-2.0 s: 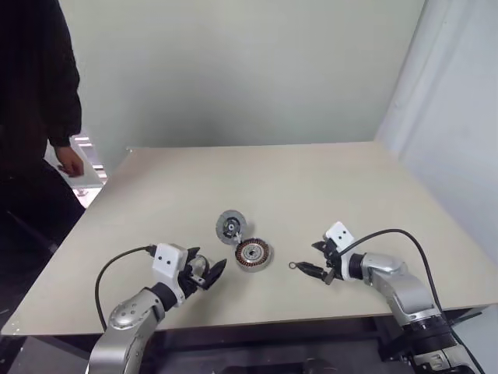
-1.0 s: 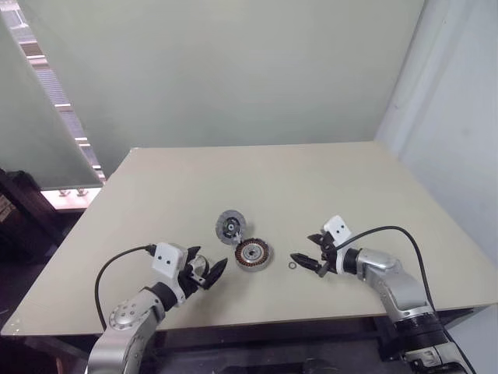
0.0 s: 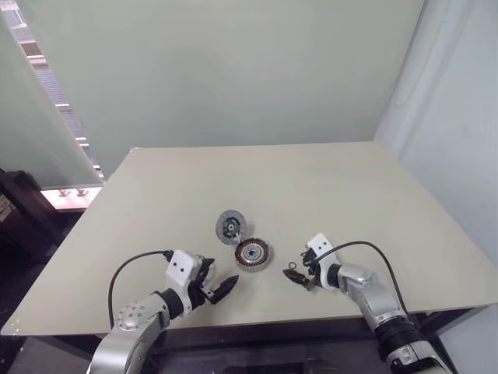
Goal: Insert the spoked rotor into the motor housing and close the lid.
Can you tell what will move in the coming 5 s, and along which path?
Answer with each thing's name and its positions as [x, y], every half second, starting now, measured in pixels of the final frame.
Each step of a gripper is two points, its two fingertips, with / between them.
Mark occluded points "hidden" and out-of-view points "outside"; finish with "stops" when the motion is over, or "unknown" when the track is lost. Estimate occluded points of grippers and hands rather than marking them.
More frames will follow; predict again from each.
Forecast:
small metal ring: [293, 266] [293, 265] [295, 258] [266, 240] [253, 250] [251, 252] [251, 252] [251, 252] [251, 252] [251, 252] hidden
left gripper: [215, 259]/[239, 275] [216, 261]/[240, 277] [216, 261]/[240, 277] [208, 261]/[232, 276] [200, 266]/[225, 281] stops
right gripper: [282, 271]/[300, 255] [287, 268]/[299, 257] [293, 261]/[297, 256] [263, 243]/[268, 237] [250, 252]/[255, 247] [248, 253]/[253, 249] [249, 254]/[253, 249] [249, 254]/[253, 249] [249, 255]/[253, 249] [247, 254]/[253, 248] [236, 251]/[252, 237]

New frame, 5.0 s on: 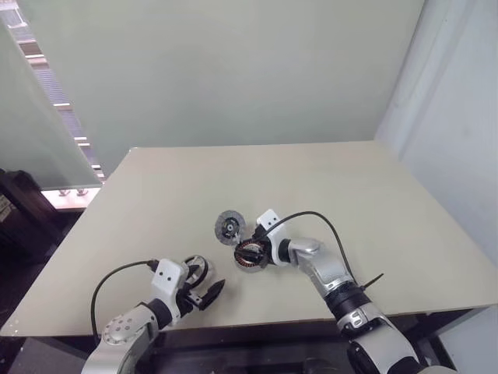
spoked rotor: [195, 270] [195, 270] [191, 271] [193, 267] [198, 267] [215, 256] [237, 242] [255, 237] [256, 244] [256, 249] [259, 249]
left gripper: [200, 266]/[226, 280] [200, 266]/[226, 280] [196, 280]/[224, 284] [198, 267]/[205, 266] [192, 261]/[198, 262] [207, 255]/[212, 258] [226, 245]/[231, 248] [244, 238]/[250, 240] [247, 242]/[252, 245] [249, 243]/[255, 247] [255, 241]/[260, 246]
right gripper: [235, 251]/[252, 236] [247, 252]/[251, 249] [247, 236]/[250, 232] [245, 242]/[248, 238] [252, 241]/[255, 237] [264, 244]/[267, 240] [276, 246]/[279, 242] [286, 250]/[289, 247] [290, 250]/[293, 247] stops

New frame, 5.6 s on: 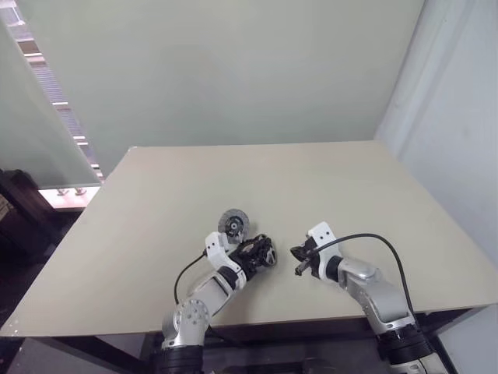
spoked rotor: [263, 250] [265, 249] [253, 247] [242, 243] [242, 240] [246, 237] [254, 245] [254, 245] [253, 245] [254, 244] [255, 241]
left gripper: [261, 239]/[266, 244] [258, 242]/[264, 247] [253, 241]/[259, 245] [248, 240]/[254, 244] [251, 240]/[257, 243] [247, 244]/[254, 247] [242, 243]/[247, 246] [245, 240]/[251, 244] [245, 239]/[251, 243] [249, 238]/[254, 241] [251, 233]/[256, 237]

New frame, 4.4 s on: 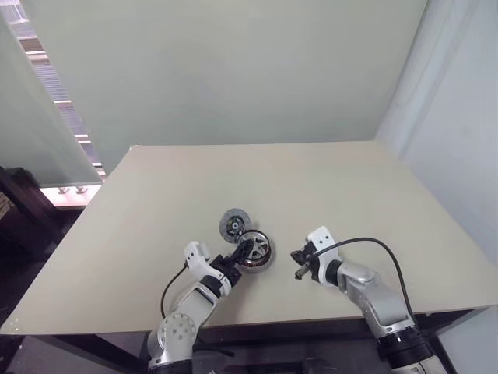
spoked rotor: [254, 245] [255, 241] [254, 242] [260, 249] [260, 249] [260, 249] [260, 249] [259, 244] [263, 232] [268, 220] [267, 208]
left gripper: [248, 239]/[254, 242] [251, 233]/[257, 237] [249, 231]/[254, 235] [244, 238]/[250, 243] [239, 238]/[244, 246] [228, 233]/[231, 238] [218, 222]/[220, 227] [217, 223]/[219, 227] [216, 224]/[218, 229] [215, 225]/[217, 230] [221, 217]/[228, 231]
right gripper: [290, 254]/[293, 251] [291, 255]/[294, 252] [292, 257]/[295, 253] [292, 257]/[295, 253] [290, 256]/[293, 252] [283, 249]/[285, 245] [273, 236]/[275, 232] [266, 243]/[269, 237] [274, 235]/[275, 229] [281, 226]/[282, 221] [281, 207]/[284, 201]

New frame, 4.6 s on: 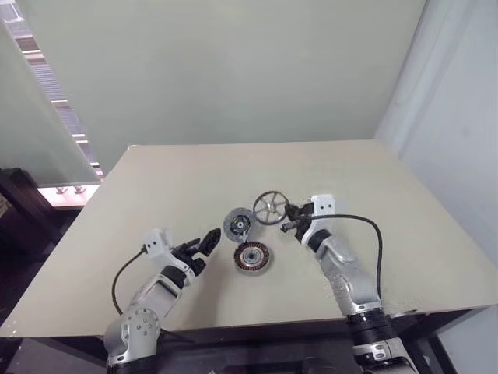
spoked rotor: [271, 208] [266, 208] [261, 209] [261, 214] [258, 218] [256, 219] [252, 219] [248, 217] [240, 215] [243, 225] [251, 244]
left gripper: [219, 228]/[221, 233] [221, 214]/[230, 230] [223, 201]/[238, 228] [240, 214]/[251, 236] [240, 218]/[256, 234] [243, 220]/[253, 228] [241, 220]/[247, 225] [234, 218]/[240, 223] [225, 214]/[231, 220] [230, 221]/[233, 229] [237, 237]/[240, 247]
right gripper: [286, 210]/[287, 205] [280, 206]/[283, 201] [275, 202]/[279, 196] [274, 206]/[278, 200] [272, 210]/[276, 205] [269, 212]/[273, 207] [268, 214]/[274, 207] [267, 217]/[280, 207] [269, 224]/[292, 215] [267, 233]/[288, 229] [268, 235]/[290, 229]

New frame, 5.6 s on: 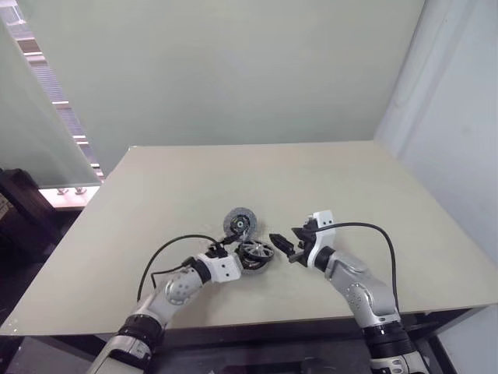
spoked rotor: [256, 251] [253, 253] [251, 255] [251, 255] [251, 255] [251, 255] [251, 255] [251, 255] [253, 255] [255, 255] [254, 261]
round gray motor lid: [240, 224] [240, 224] [240, 224] [240, 224] [240, 224] [240, 224] [240, 224] [242, 225] [253, 225] [265, 226] [271, 234]
left gripper: [239, 235]/[245, 259] [228, 227]/[238, 260] [212, 235]/[229, 258] [196, 248]/[219, 255] [196, 251]/[220, 254] [199, 251]/[223, 253] [202, 255]/[218, 255] [199, 264]/[203, 263] stops
right gripper: [269, 235]/[291, 228] [270, 235]/[292, 229] [269, 239]/[291, 230] [264, 246]/[277, 238] [258, 251]/[262, 246] [255, 255]/[259, 252] [256, 260]/[260, 256] [255, 259]/[260, 254] [256, 260]/[260, 255] [256, 261]/[261, 257] [254, 266]/[258, 262]

